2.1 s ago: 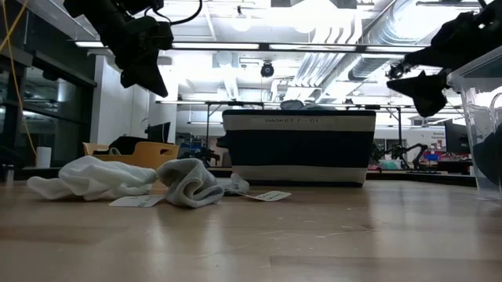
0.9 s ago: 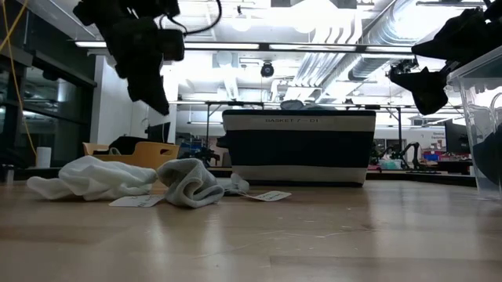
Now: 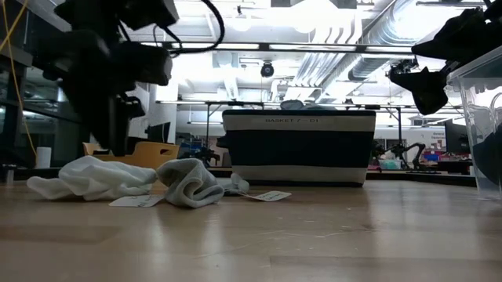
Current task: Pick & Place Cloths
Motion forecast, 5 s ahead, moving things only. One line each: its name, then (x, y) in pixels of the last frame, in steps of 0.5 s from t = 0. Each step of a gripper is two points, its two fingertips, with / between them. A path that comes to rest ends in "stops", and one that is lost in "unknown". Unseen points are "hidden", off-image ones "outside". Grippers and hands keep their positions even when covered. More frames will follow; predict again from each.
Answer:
white sock with tag: (96, 179) (96, 179) (106, 181) (112, 177) (140, 143) (147, 82) (133, 83) (129, 96) (132, 117) (134, 138) (134, 148)
robot's left gripper: (119, 152)/(107, 145) (107, 169)/(50, 167) (122, 179)/(71, 186) (101, 181)/(98, 181) (132, 127)/(132, 127) (155, 69)/(155, 69) (141, 62)/(141, 62) (138, 68)/(138, 68) (145, 96)/(145, 96) (149, 129)/(149, 129) (131, 146)/(131, 146)

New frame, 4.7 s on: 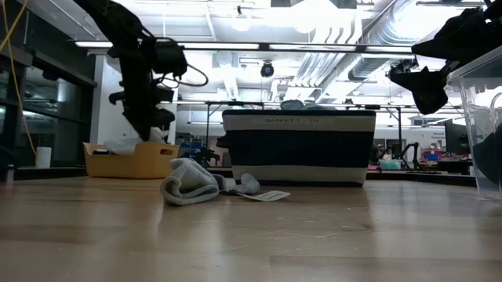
robot's left gripper: (143, 138)/(143, 138) (131, 151)/(131, 151) (135, 158)/(137, 160) (133, 136)/(143, 141) (128, 134)/(129, 137) (124, 142)/(123, 148) (126, 145)/(126, 145) (136, 143)/(136, 143) (142, 152)/(143, 153) (147, 127)/(154, 132) (166, 112)/(160, 113)

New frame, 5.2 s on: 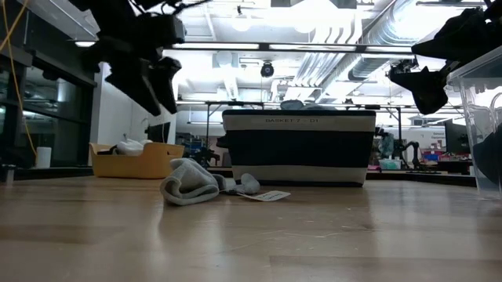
gray sock with tag: (202, 183) (202, 183) (202, 183) (205, 183) (209, 180) (208, 175) (190, 159) (158, 122) (140, 98) (123, 125) (132, 152)
robot's left gripper: (173, 111)/(158, 113) (208, 114)/(177, 114) (212, 143)/(172, 141) (218, 166)/(180, 171) (212, 187)/(191, 188) (210, 187)/(200, 187) (182, 162)/(182, 162) (152, 111)/(153, 111) (140, 93)/(141, 93) (121, 122)/(121, 122) (138, 160)/(138, 160)

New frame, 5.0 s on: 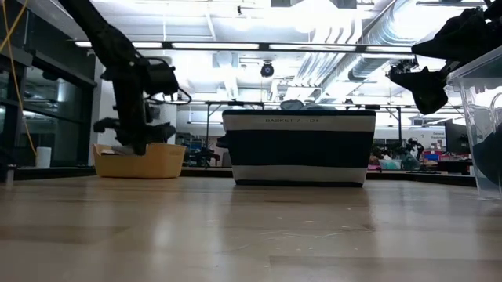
gray sock with tag: (132, 152) (129, 153) (130, 148) (130, 146) (131, 146) (136, 146) (139, 147) stops
robot's left gripper: (138, 160)/(138, 160) (138, 163)/(145, 165) (127, 138)/(146, 142) (117, 126)/(128, 131) (113, 149)/(114, 149) (122, 144)/(122, 144) (139, 157)/(139, 157) (141, 145)/(144, 147) (141, 128)/(159, 130) (150, 111)/(162, 105) (122, 129)/(137, 128)

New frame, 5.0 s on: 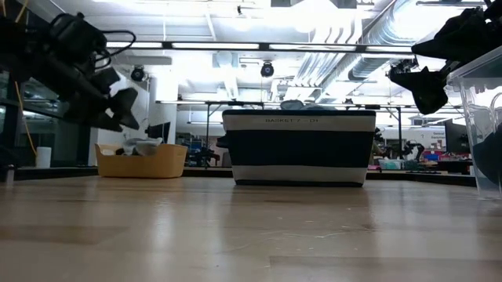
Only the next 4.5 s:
robot's left gripper: (122, 129)/(137, 128) (132, 148)/(137, 148) (150, 147)/(150, 147) (151, 151)/(152, 151) (148, 142)/(149, 141) (158, 122)/(159, 122) (167, 80)/(166, 79) (136, 65)/(136, 64) (130, 85)/(129, 84) (130, 88)/(129, 87)

